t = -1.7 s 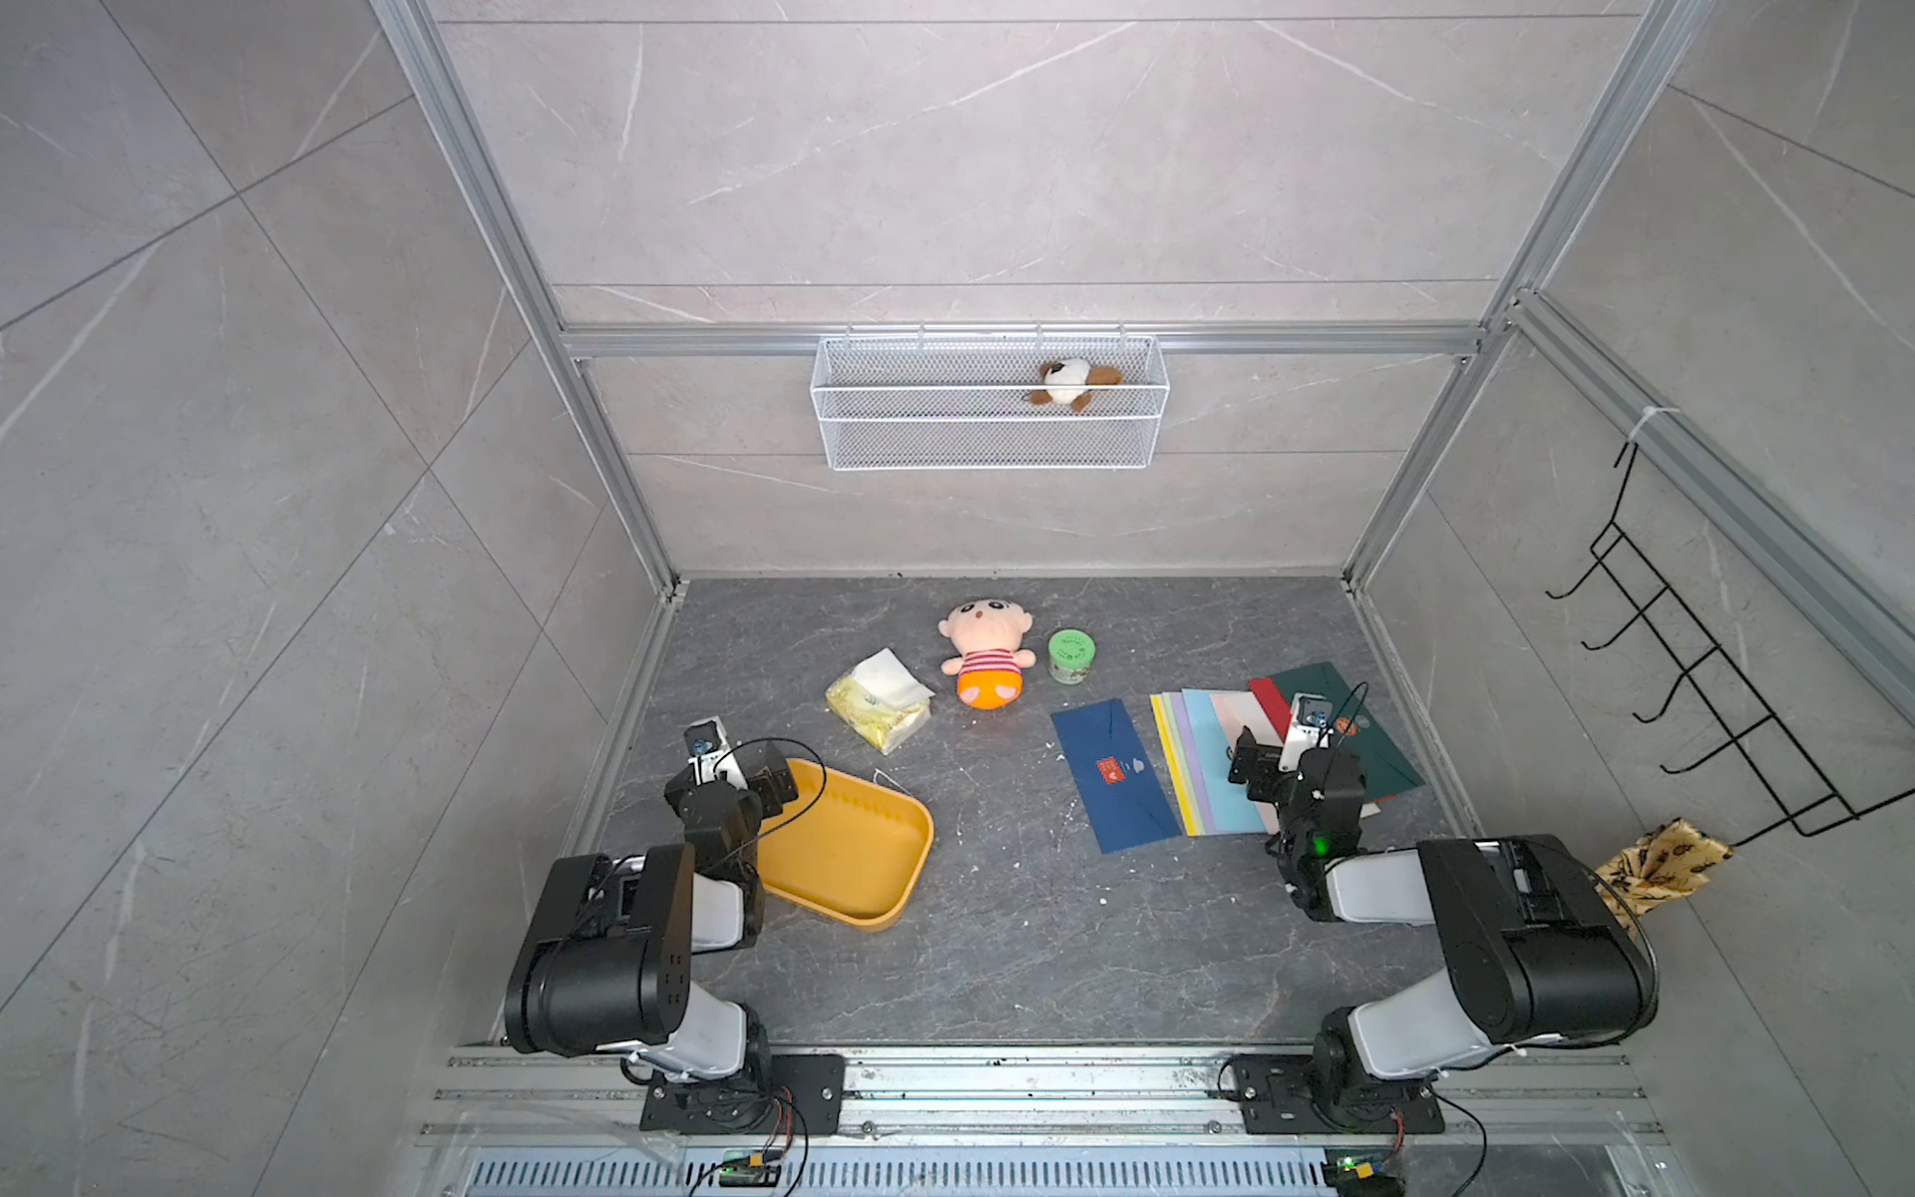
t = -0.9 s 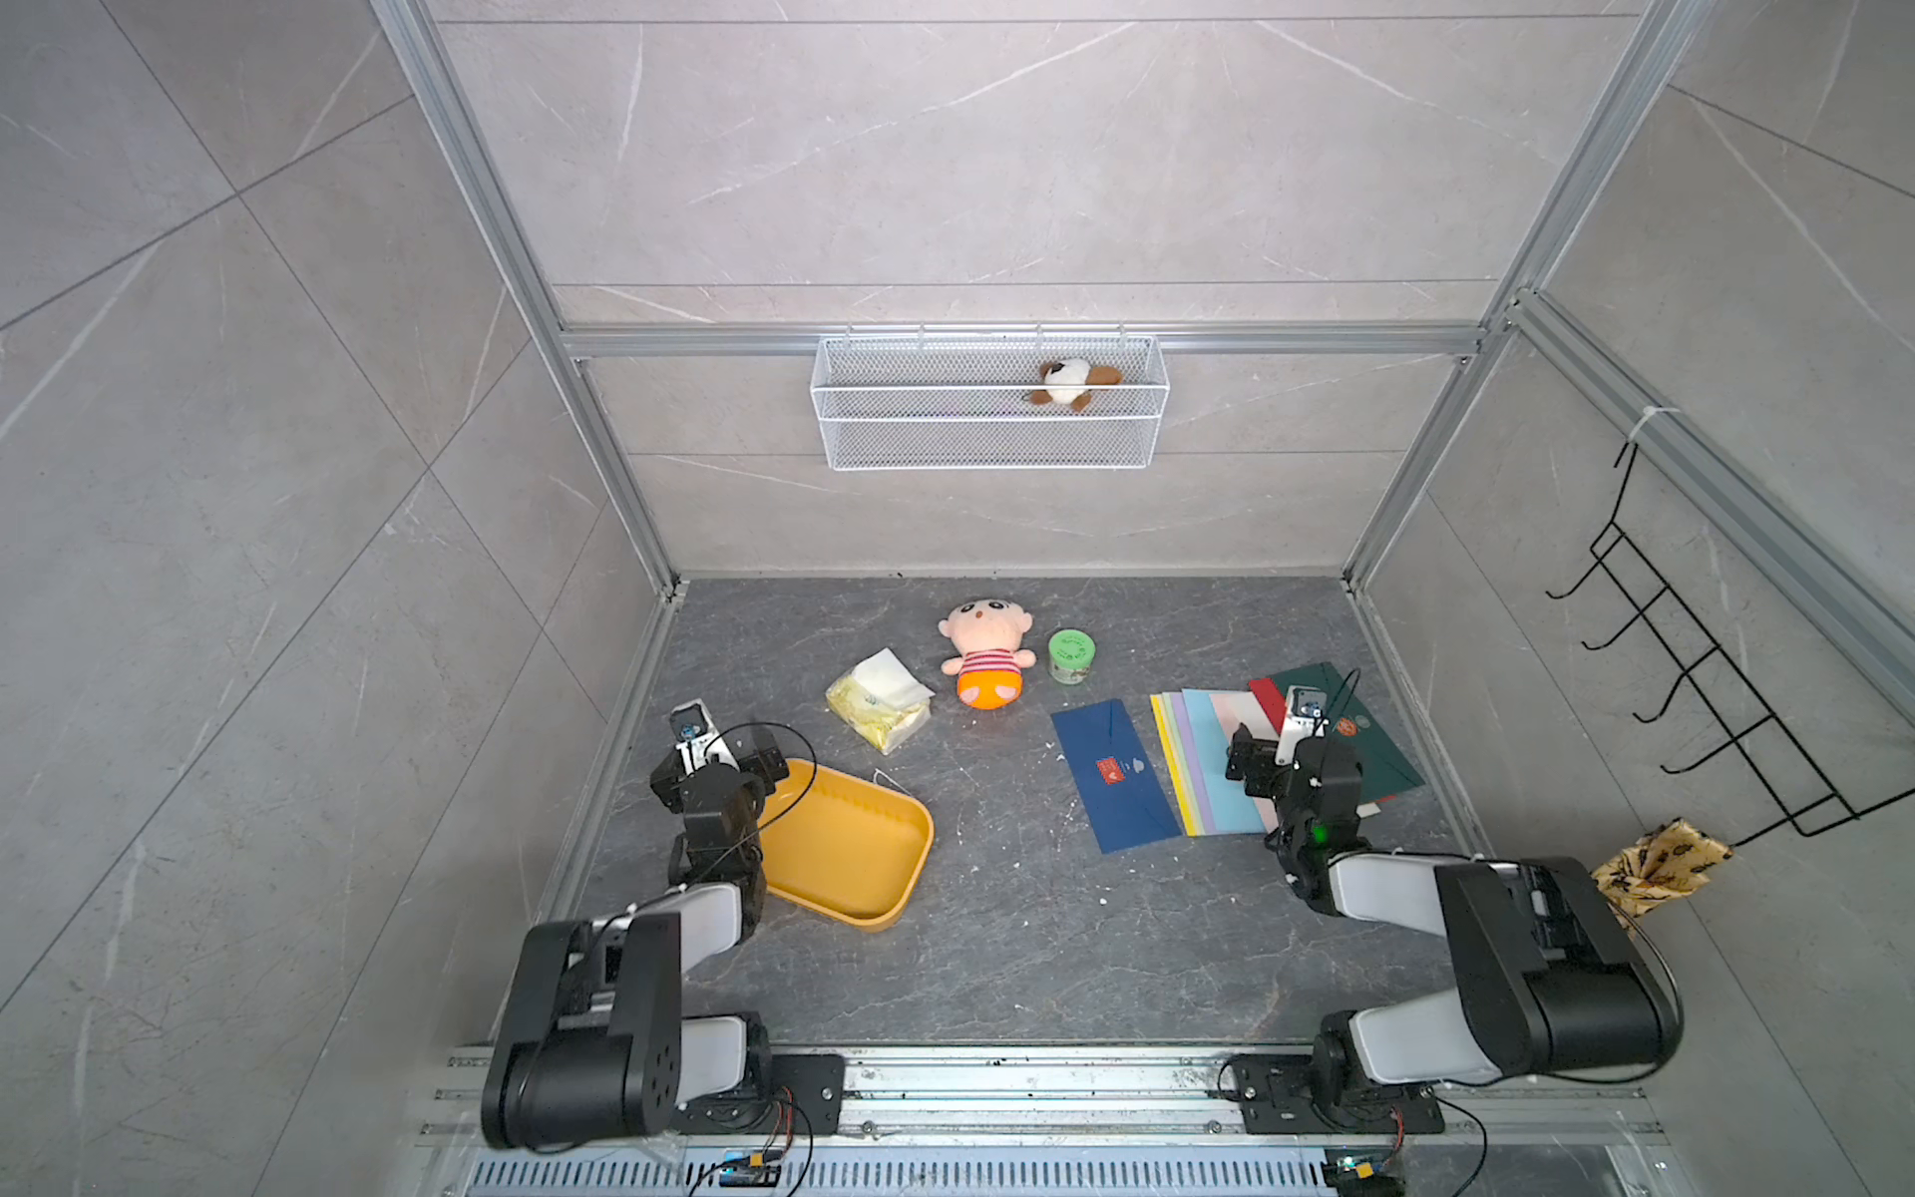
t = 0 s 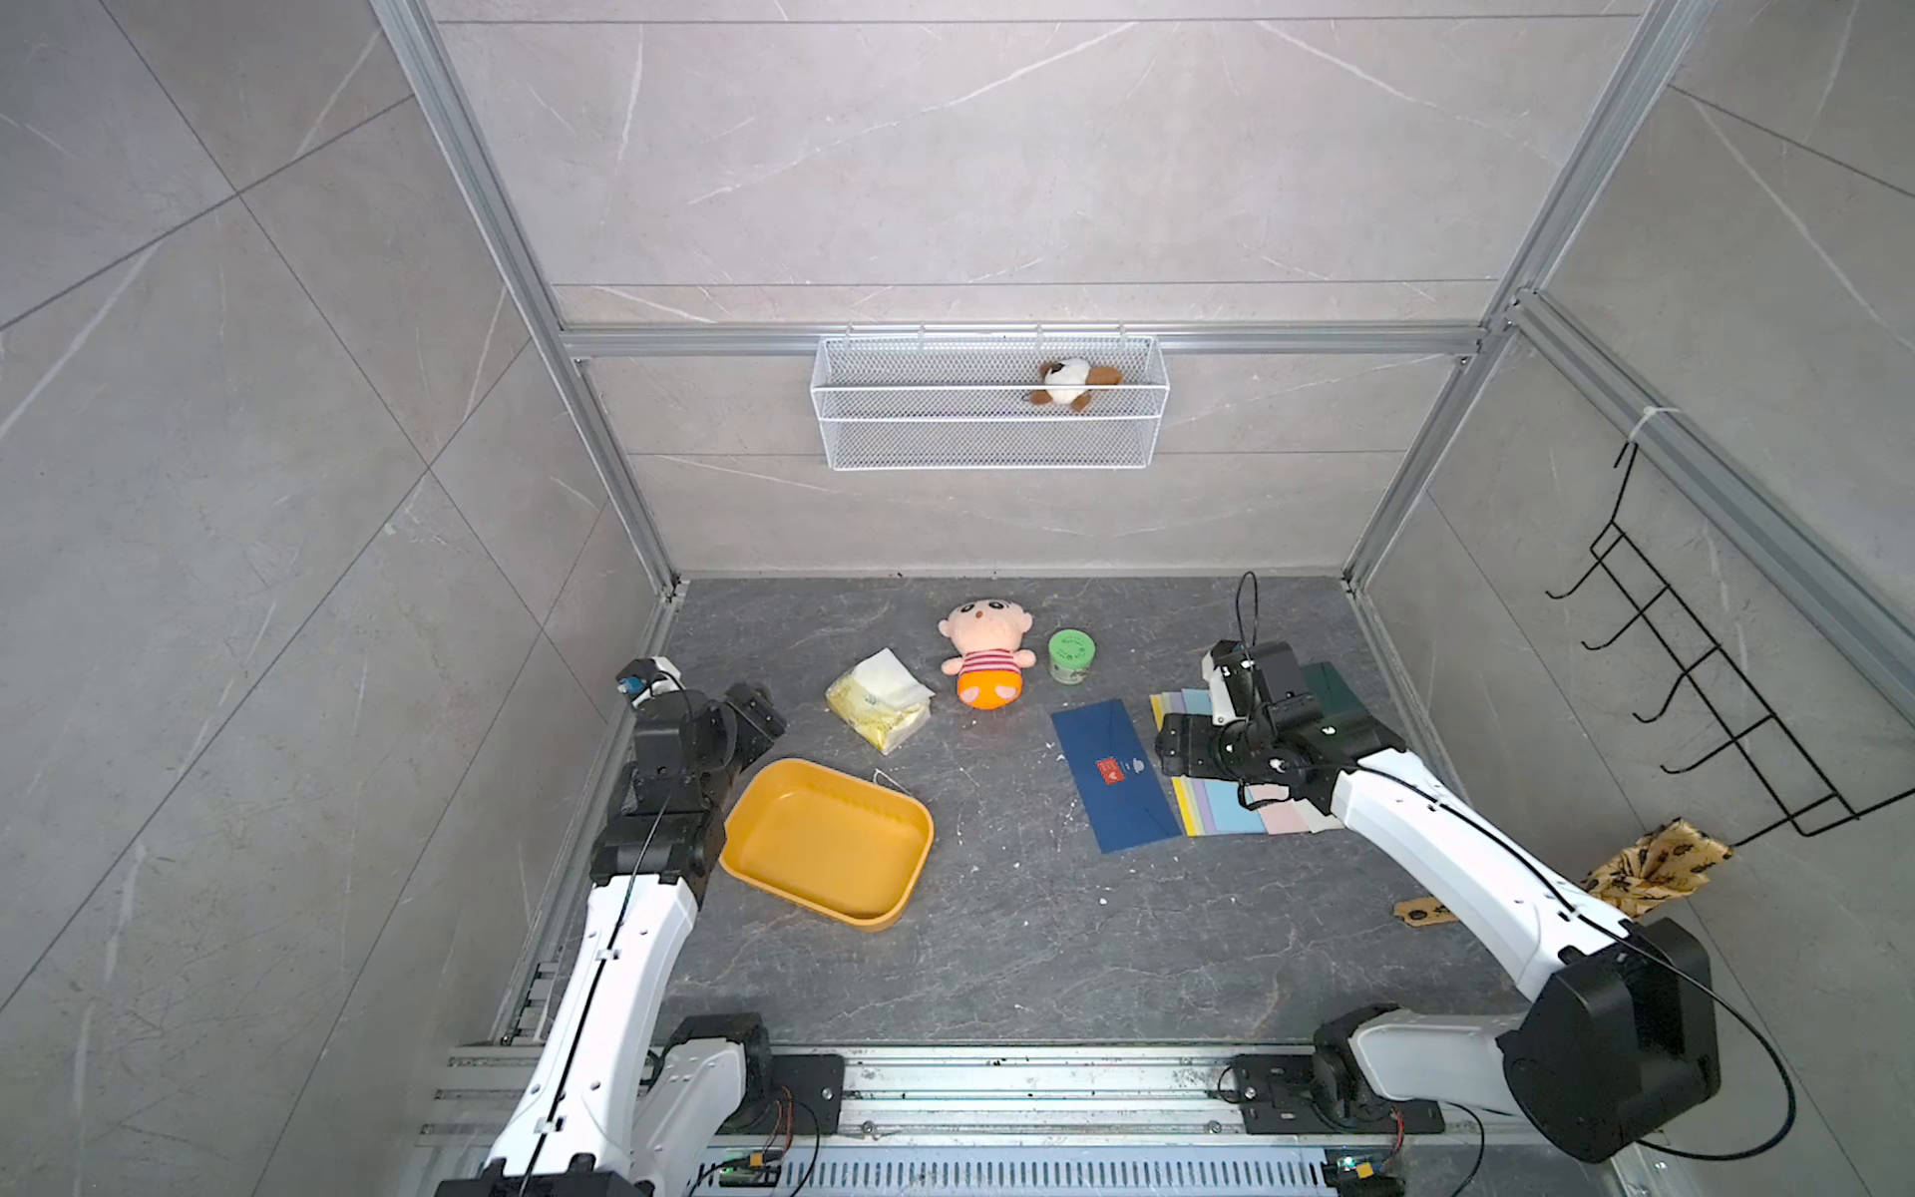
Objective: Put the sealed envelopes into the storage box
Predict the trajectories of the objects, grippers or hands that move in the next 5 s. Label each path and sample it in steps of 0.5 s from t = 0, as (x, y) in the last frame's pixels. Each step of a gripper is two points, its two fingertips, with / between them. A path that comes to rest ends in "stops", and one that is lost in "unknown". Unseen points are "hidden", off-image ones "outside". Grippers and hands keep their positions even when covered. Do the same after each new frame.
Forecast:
yellow storage box: (826, 841) (824, 845) (842, 867) (911, 847) (934, 841) stops
navy envelope with red seal: (1113, 775) (1113, 775) (1113, 775) (1113, 775) (1113, 775) (1113, 777) (1117, 803) stops
left gripper: (739, 685)/(769, 700) (943, 782)/(955, 832) (996, 789)/(1001, 824) (1077, 767)/(1076, 801) (1087, 758)/(1079, 798) (1059, 785)/(1057, 831) (1085, 778)/(1085, 823) (1131, 750)/(1128, 789) (1141, 735)/(1135, 769) (1127, 726)/(1121, 759) (1109, 715)/(1103, 751)
right gripper: (1164, 721)/(1161, 763) (1149, 749)/(1147, 794) (1154, 760)/(1154, 805) (1141, 760)/(1139, 803) (1102, 710)/(1099, 750) (1095, 733)/(1099, 769) (1107, 770)/(1117, 804) (1132, 774)/(1144, 806) (1141, 754)/(1153, 783) (1130, 741)/(1142, 771) (1119, 724)/(1131, 751)

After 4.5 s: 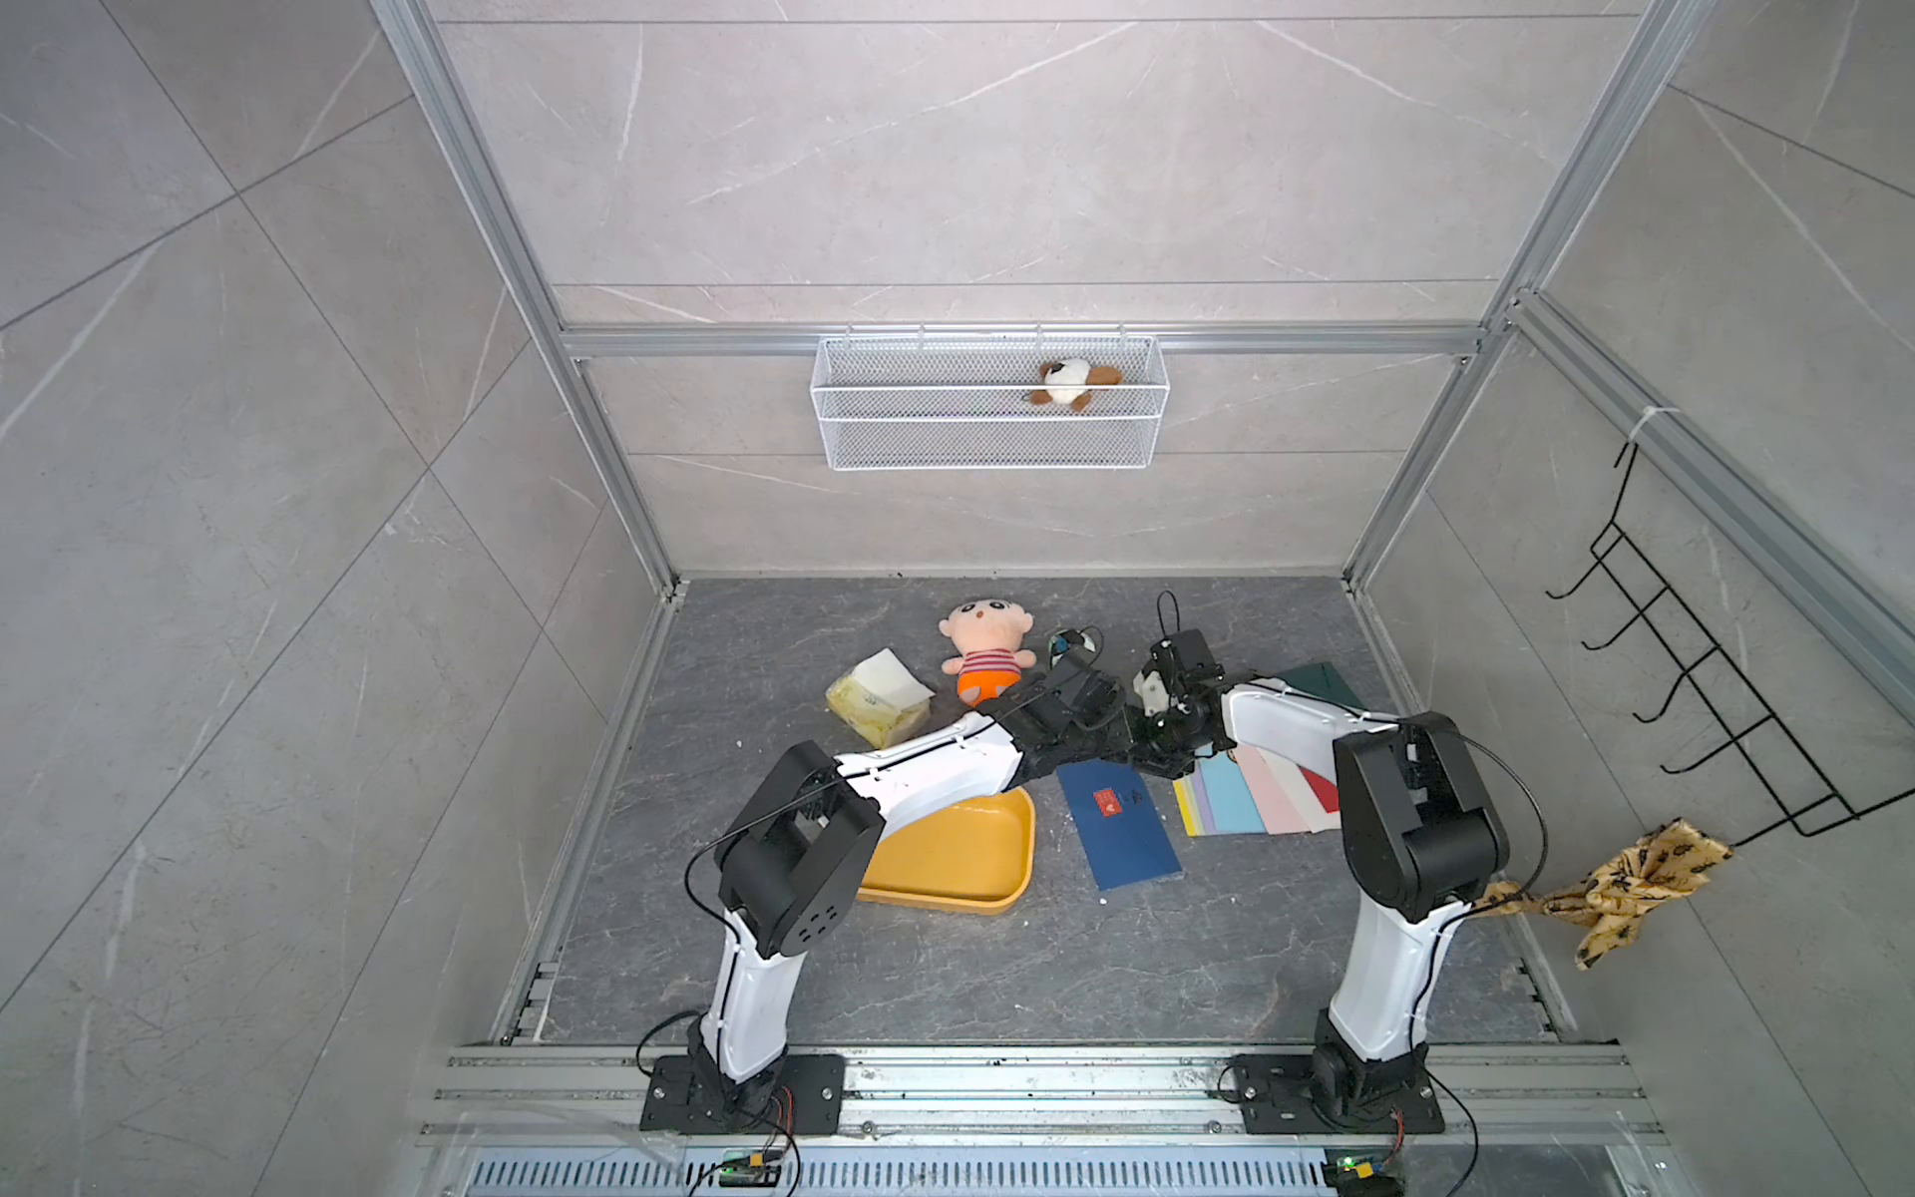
left gripper: (1128, 727)/(1122, 760) (1110, 715)/(1104, 751) (1095, 712)/(1092, 748) (1112, 731)/(1101, 774) (1117, 748)/(1102, 791) (1120, 751)/(1105, 792) (1120, 754)/(1103, 797) (1122, 763)/(1104, 808) stops

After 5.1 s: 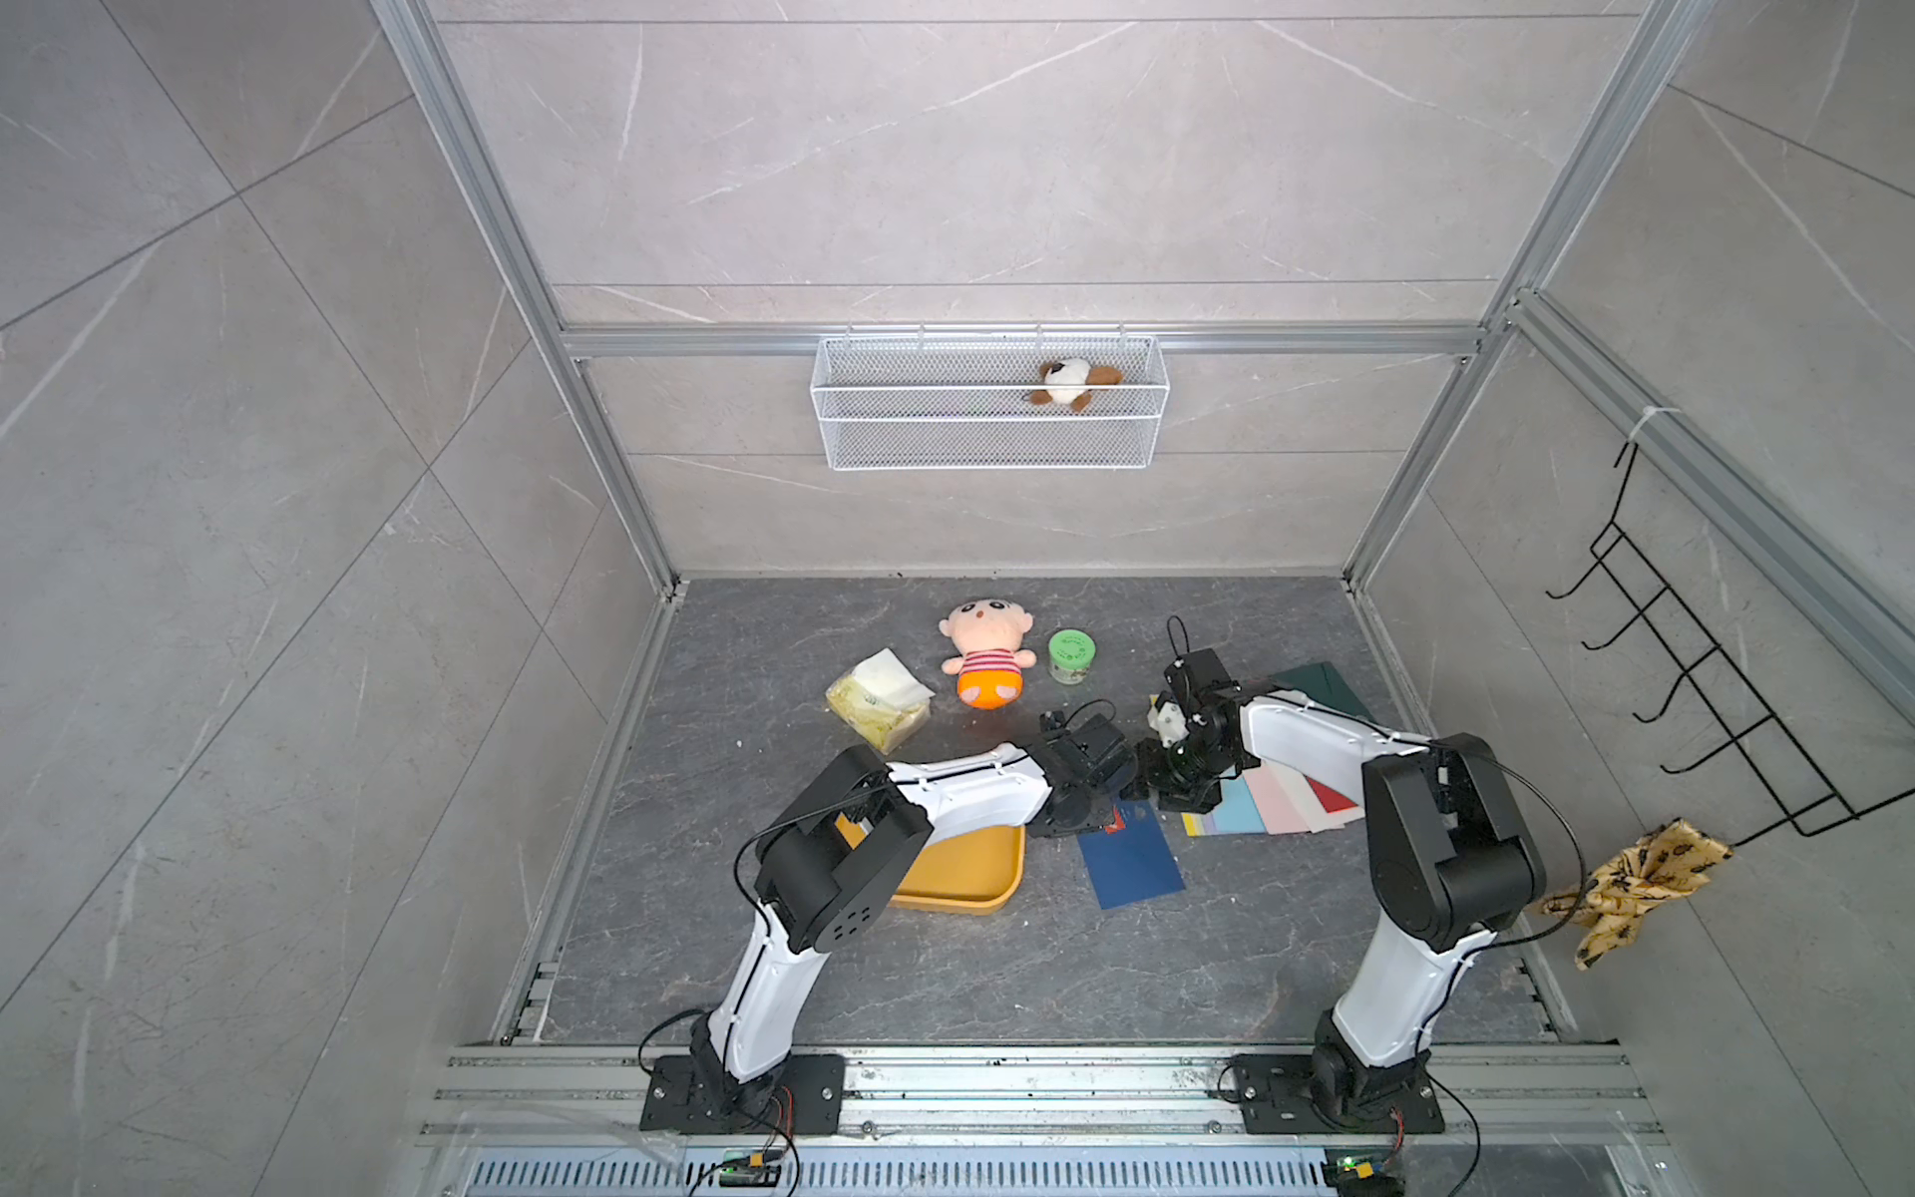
navy envelope with red seal: (1122, 832) (1122, 837) (1125, 838) (1125, 828) (1122, 810) (1117, 795) (1077, 727) (1065, 721) (1056, 730) (982, 751) (907, 772)
left gripper: (1128, 775)/(1110, 817) (1125, 783)/(1107, 825) (1128, 789)/(1110, 831) (1116, 788)/(1102, 826) (1089, 790)/(1093, 811) (1092, 786)/(1095, 804) (1047, 730)/(1047, 742) (1041, 727)/(1035, 742) (1029, 733)/(1026, 748) (907, 757)/(916, 782) (784, 781)/(805, 817)
right gripper: (1137, 769)/(1155, 802) (1134, 772)/(1152, 805) (1131, 775)/(1149, 805) (1129, 780)/(1146, 806) (1133, 790)/(1145, 808) (1121, 786)/(1133, 798) (1110, 724)/(1116, 736) (1065, 715)/(1068, 727) (1062, 715)/(1065, 727) (986, 738)/(992, 750) (910, 760)/(919, 772)

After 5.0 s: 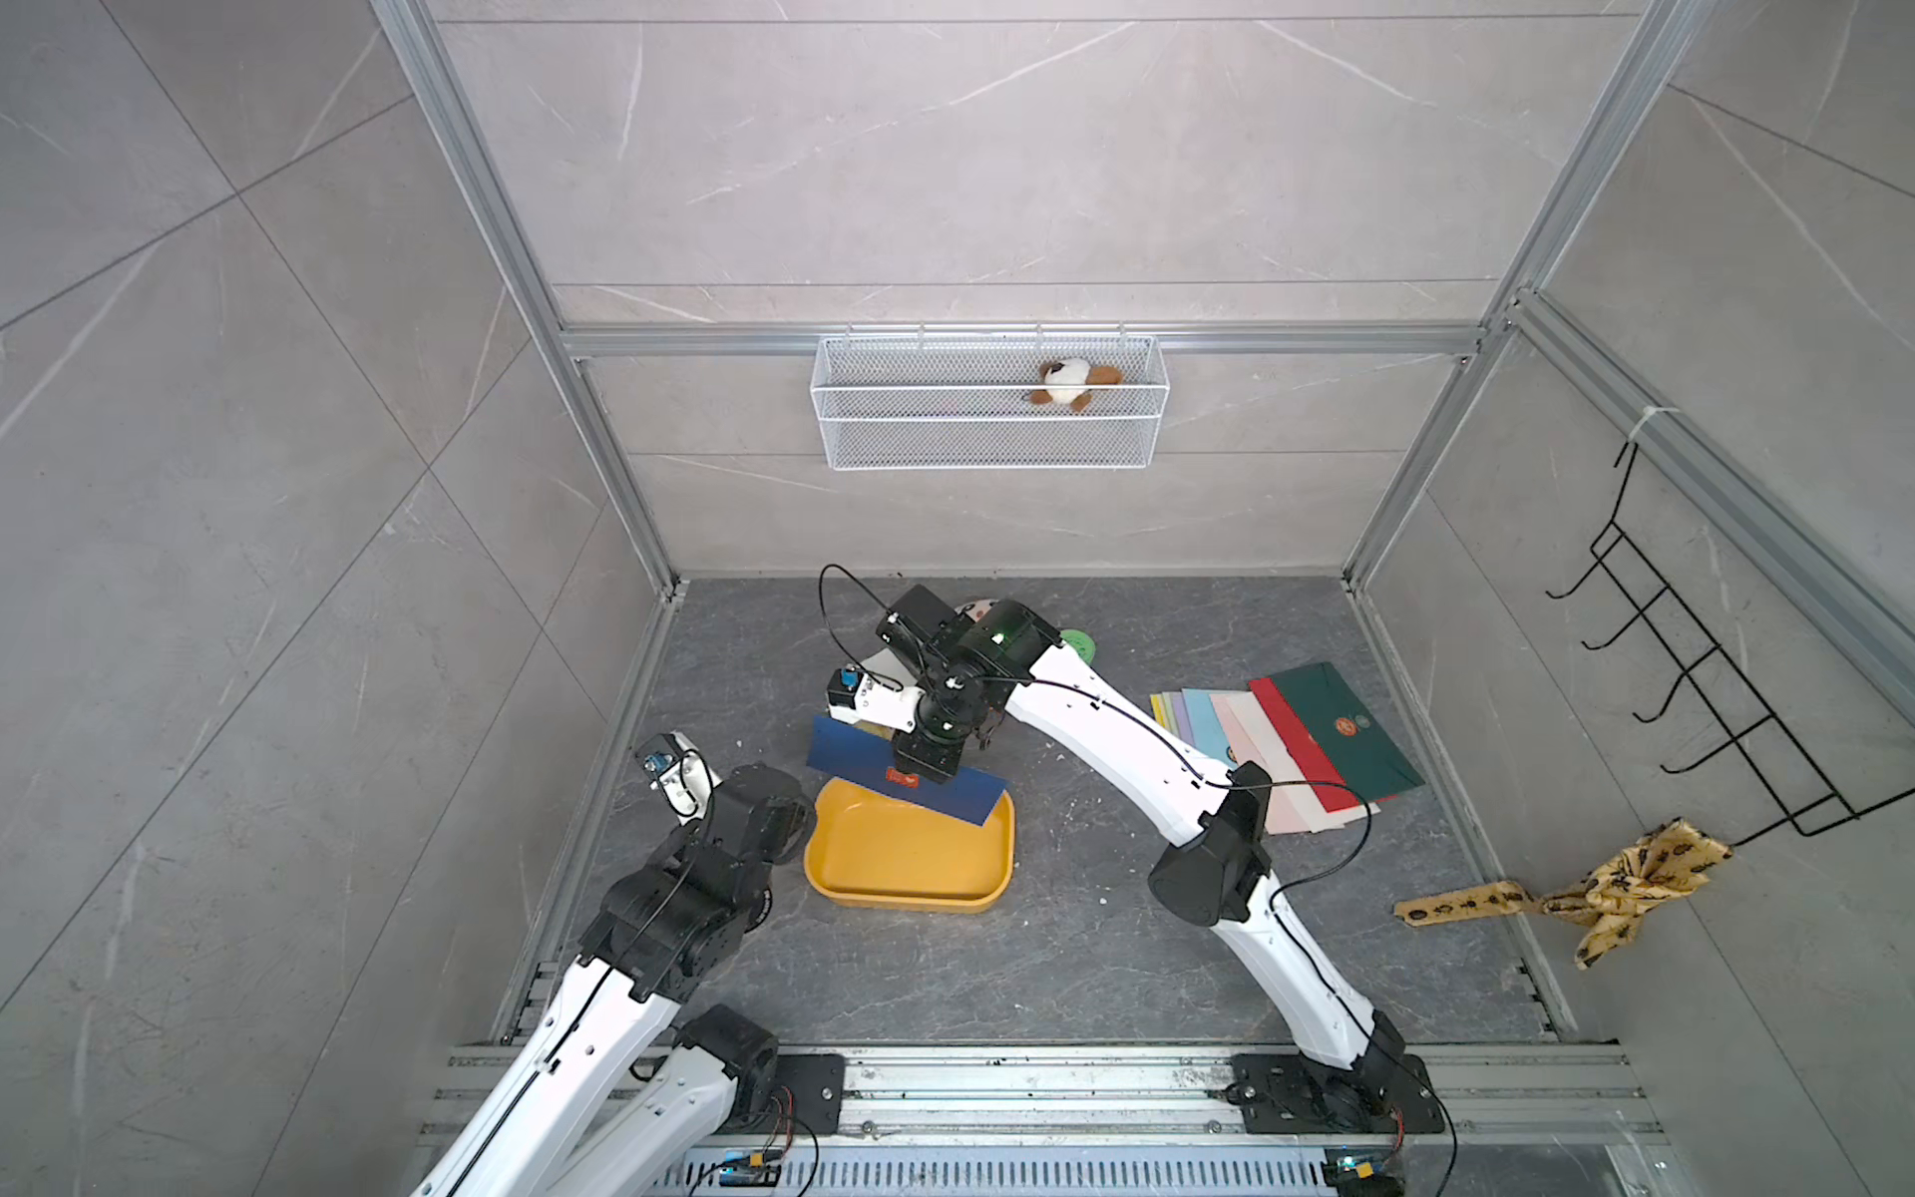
navy envelope with red seal: (907, 772) (910, 785) (913, 797) (916, 805) (916, 805) (919, 808) (913, 844) stops
left gripper: (784, 781)/(805, 817) (775, 781)/(799, 822) (766, 781)/(793, 826) (760, 781)/(790, 829) (760, 779)/(792, 827) (760, 778)/(793, 826) (766, 778)/(796, 826) (769, 781)/(799, 826) (766, 787)/(802, 829) (738, 784)/(789, 837) (736, 772)/(796, 823)
right gripper: (910, 760)/(919, 772) (911, 777)/(920, 789) (912, 795)/(921, 807) (912, 804)/(922, 816) (906, 801)/(924, 810) (895, 790)/(930, 799) (889, 778)/(934, 790) (880, 805)/(928, 817) (856, 916)/(913, 928) (865, 898)/(919, 910) (877, 889)/(930, 901)

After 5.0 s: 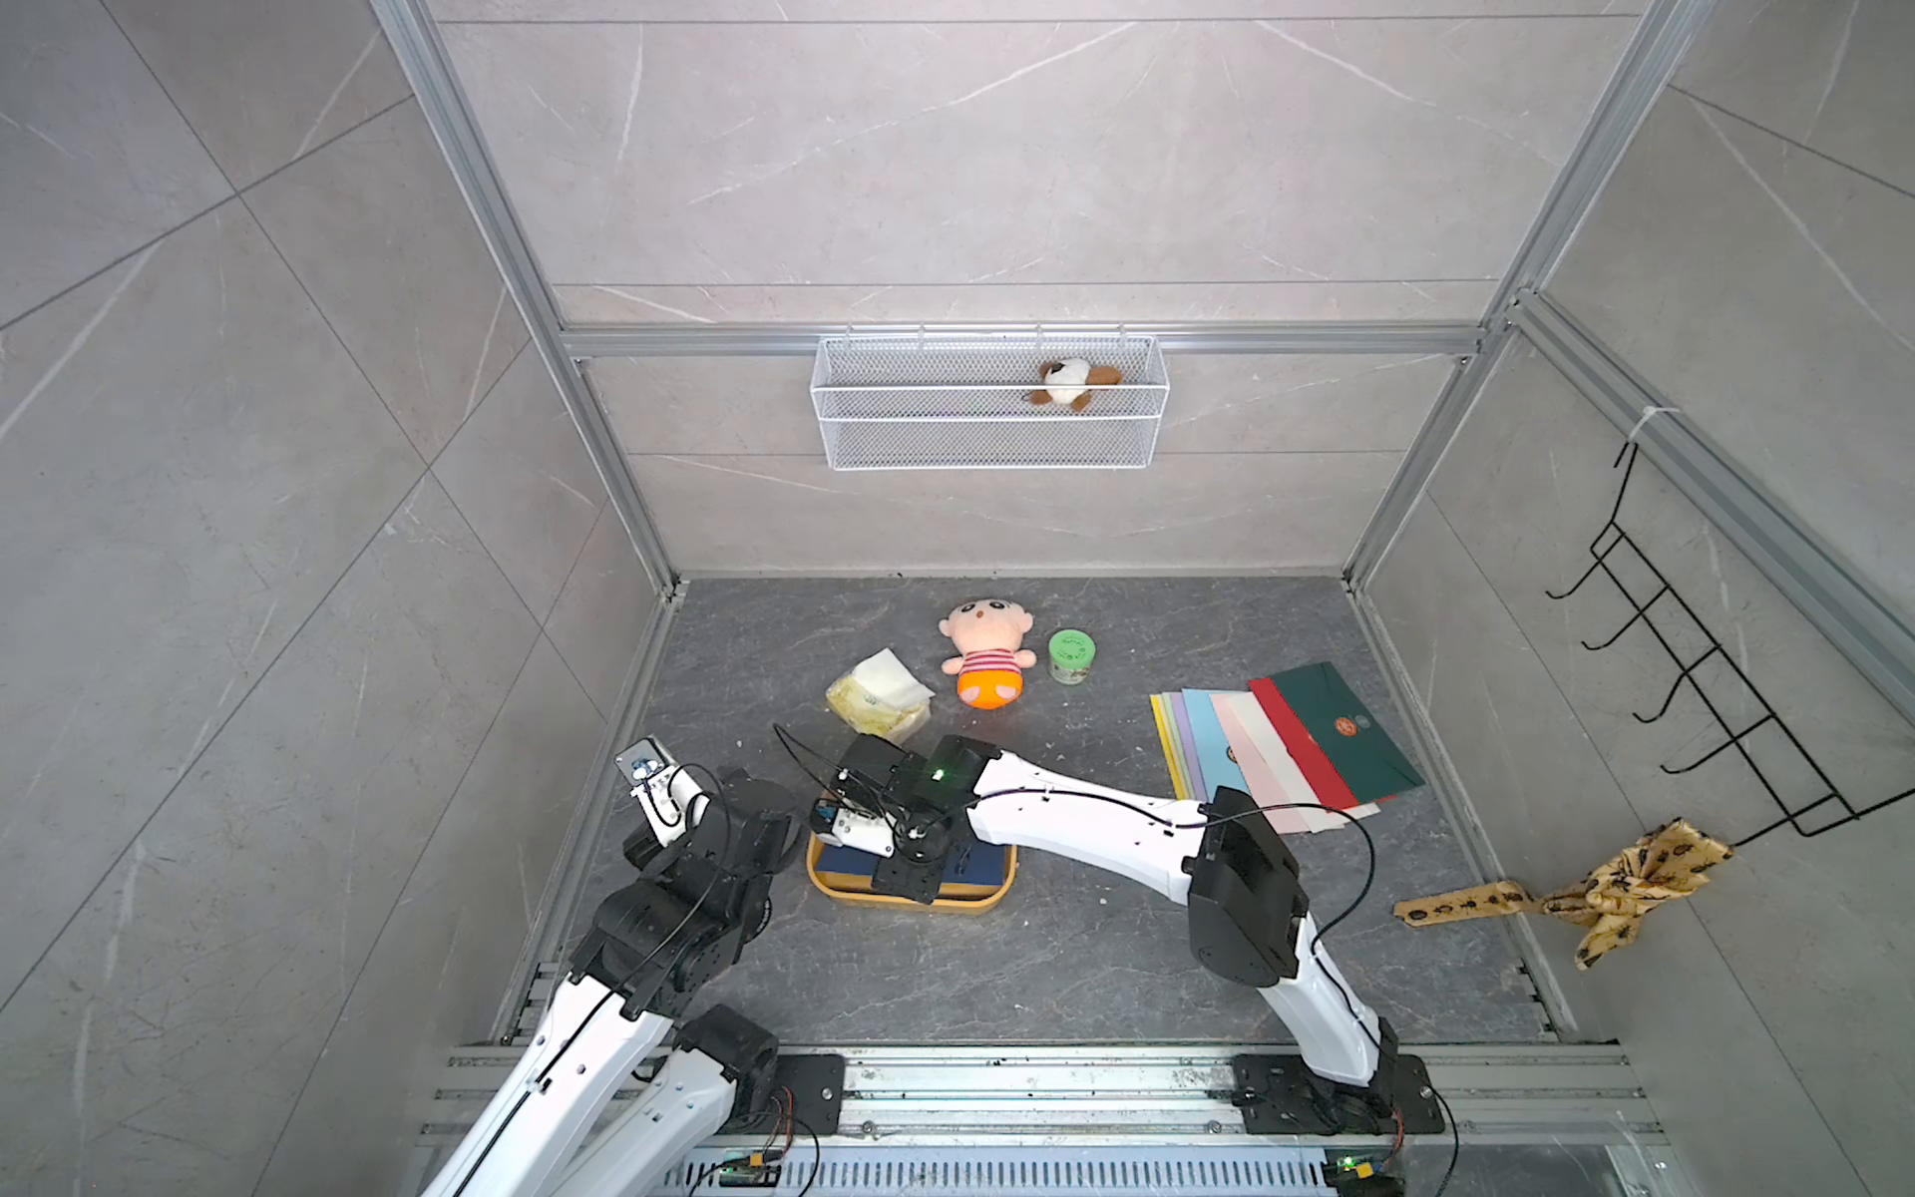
navy envelope with red seal: (913, 853) (913, 853) (913, 853) (913, 853) (913, 853) (913, 853) (913, 849) (913, 838) (917, 811) stops
left gripper: (736, 772)/(796, 823) (712, 787)/(763, 778) (676, 778)/(742, 763) stops
right gripper: (877, 889)/(930, 901) (877, 886)/(930, 898) (889, 880)/(939, 892) (876, 882)/(930, 894) (873, 879)/(927, 891) (869, 875)/(923, 887) (869, 872)/(922, 884) (873, 861)/(922, 873) (882, 815)/(922, 827) (883, 789)/(925, 801) (891, 771)/(930, 784)

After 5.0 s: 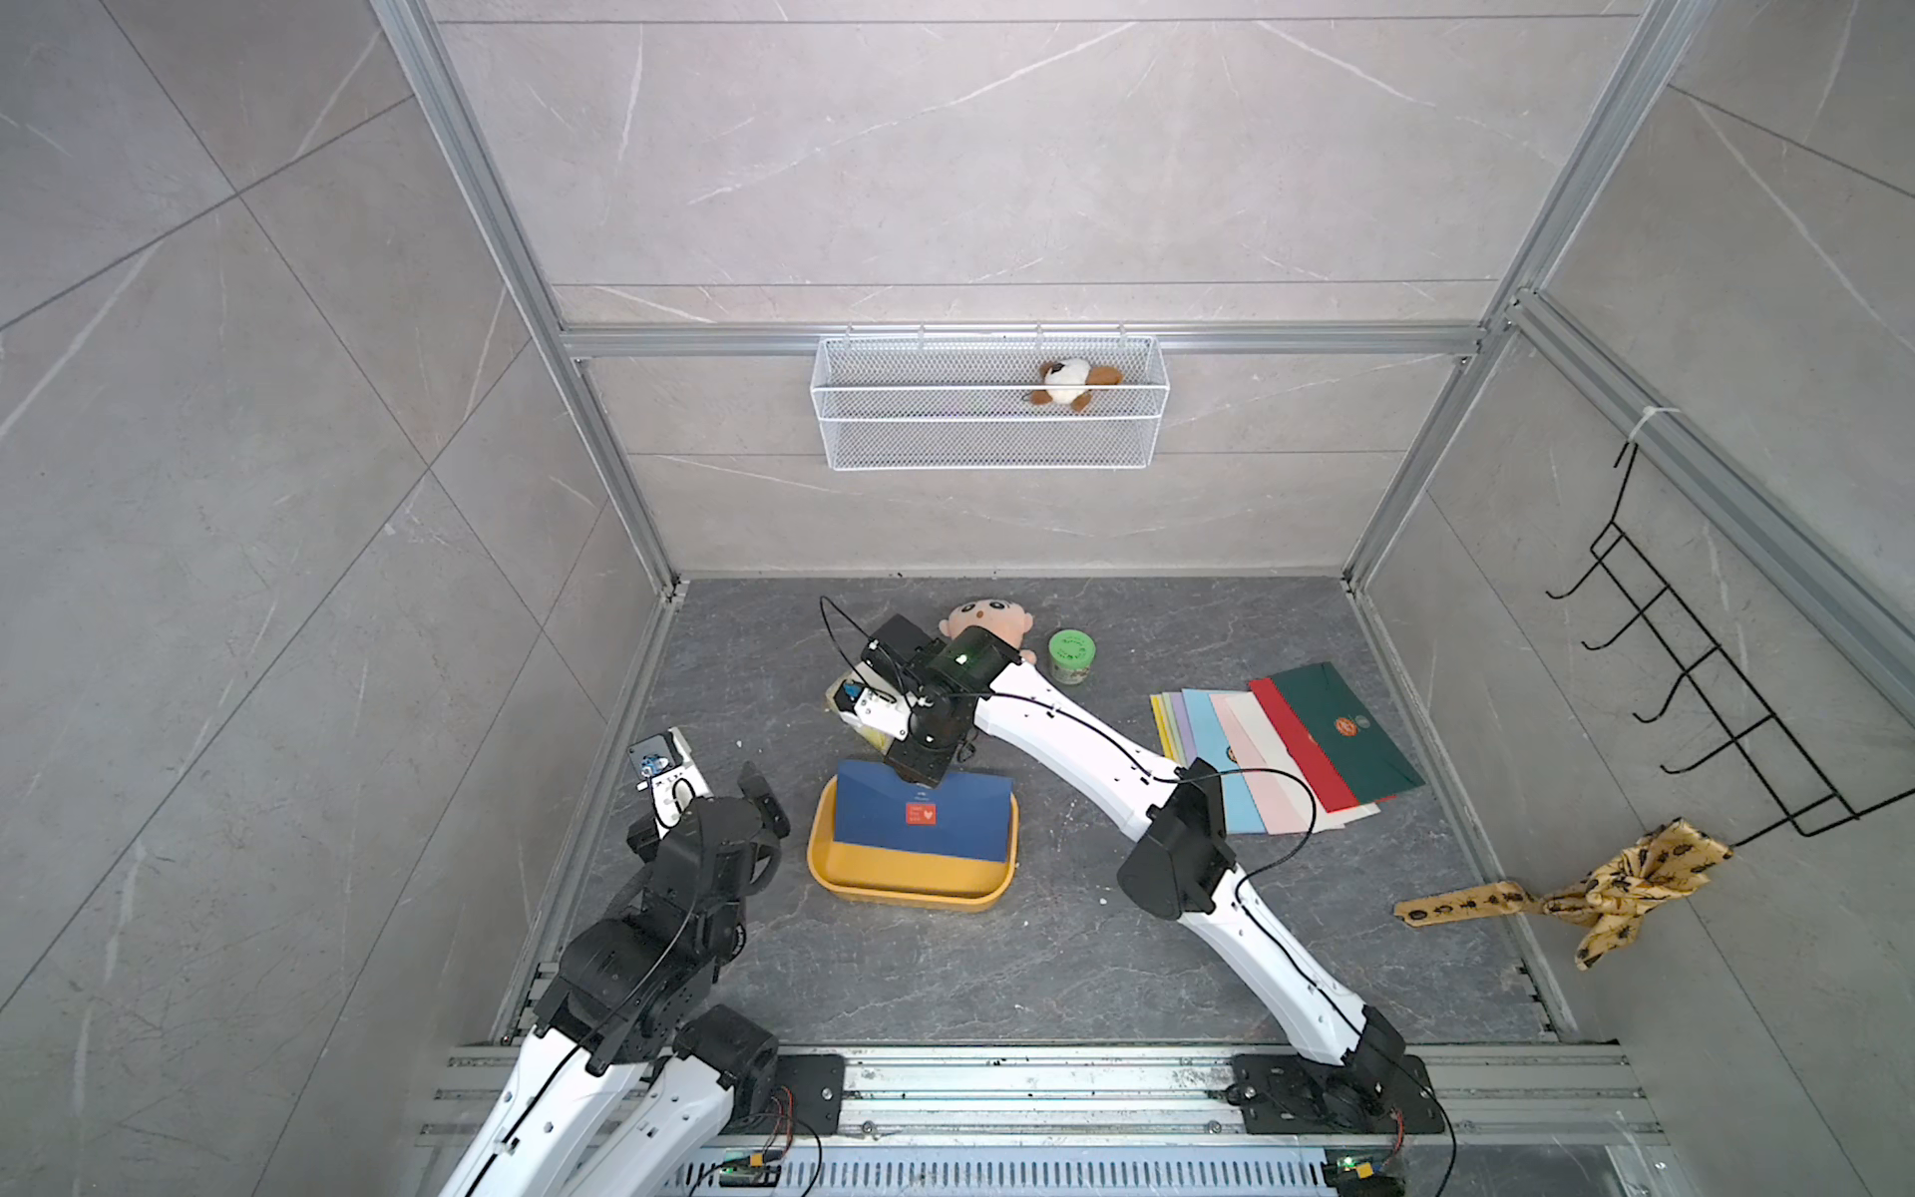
dark green envelope: (1340, 736) (1340, 736) (1340, 736) (1340, 736) (1340, 736) (1321, 739) (1300, 762) (1301, 765) (1274, 794) (1218, 815) (1203, 820)
red envelope: (1311, 742) (1311, 742) (1311, 742) (1311, 742) (1311, 742) (1285, 742) (1197, 790) (1191, 793) (1191, 793) (1149, 798) (1137, 799)
pale pink envelope: (1281, 757) (1281, 757) (1281, 757) (1281, 757) (1281, 757) (1261, 757) (1159, 799) (1152, 802) (1152, 802) (1129, 804) (1122, 805)
light blue envelope: (1224, 763) (1224, 763) (1224, 763) (1224, 763) (1224, 763) (1213, 763) (1117, 799) (1110, 802) stops
yellow envelope: (1188, 763) (1188, 763) (1188, 763) (1188, 763) (1188, 763) (1188, 763) (1093, 799) stops
left gripper: (682, 778)/(748, 763) (691, 775)/(760, 763) (852, 754)/(878, 791) (1013, 763)/(1019, 812) (1089, 777)/(1087, 828) (1092, 778)/(1089, 829) (1092, 778)/(1089, 829) (1092, 778)/(1089, 829) (1092, 778)/(1089, 829) (1115, 785)/(1112, 836) (1152, 802)/(1149, 856)
right gripper: (892, 772)/(930, 784) (889, 760)/(930, 778) (1083, 692)/(1094, 726) (1239, 697)/(1249, 734) (1333, 690)/(1358, 731) (1248, 713)/(1281, 744) (1130, 771)/(1177, 790) (1229, 735)/(1272, 767) (1232, 757)/(1277, 790) (1202, 755)/(1254, 786) (1200, 766)/(1254, 796)

